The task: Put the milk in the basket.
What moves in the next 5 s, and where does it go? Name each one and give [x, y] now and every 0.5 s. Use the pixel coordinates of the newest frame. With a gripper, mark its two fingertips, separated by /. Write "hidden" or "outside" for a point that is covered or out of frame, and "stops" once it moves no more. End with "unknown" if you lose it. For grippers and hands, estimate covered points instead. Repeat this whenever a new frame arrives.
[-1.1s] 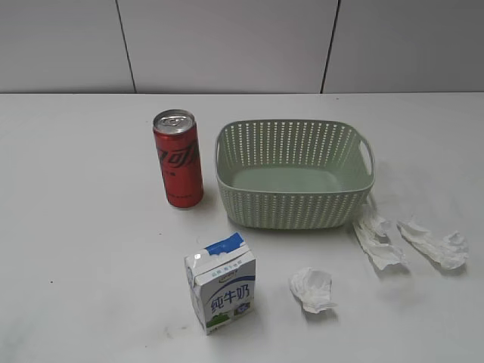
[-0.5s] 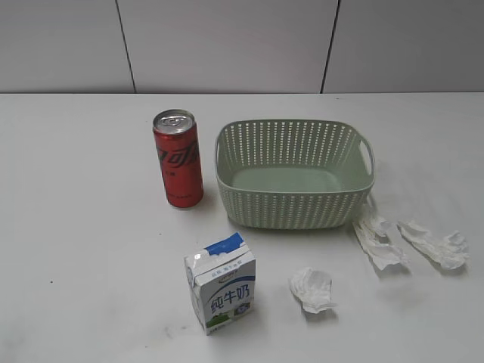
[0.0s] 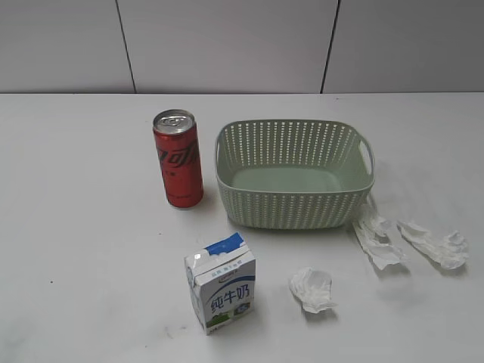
robot's left gripper: outside outside outside outside outside [8, 139]/[36, 186] [141, 208]/[153, 265] [189, 216]/[205, 266] [205, 231]/[223, 278] [209, 246]/[227, 291] [214, 254]/[225, 281]

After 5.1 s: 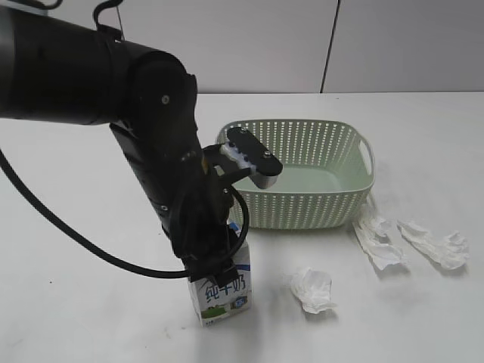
blue and white milk carton: [218, 273] [224, 214] [230, 155] [251, 100] [277, 116] [282, 142] [284, 166] [287, 168] stops
robot's left gripper: [215, 256]/[224, 277] [205, 243]/[211, 264] [213, 159]/[221, 180] [243, 77]/[252, 98] [272, 103]/[281, 121] [280, 130]/[288, 146] [283, 152]/[291, 167] [275, 133]/[297, 166] [195, 34]/[232, 60] [14, 1]/[61, 11] outside

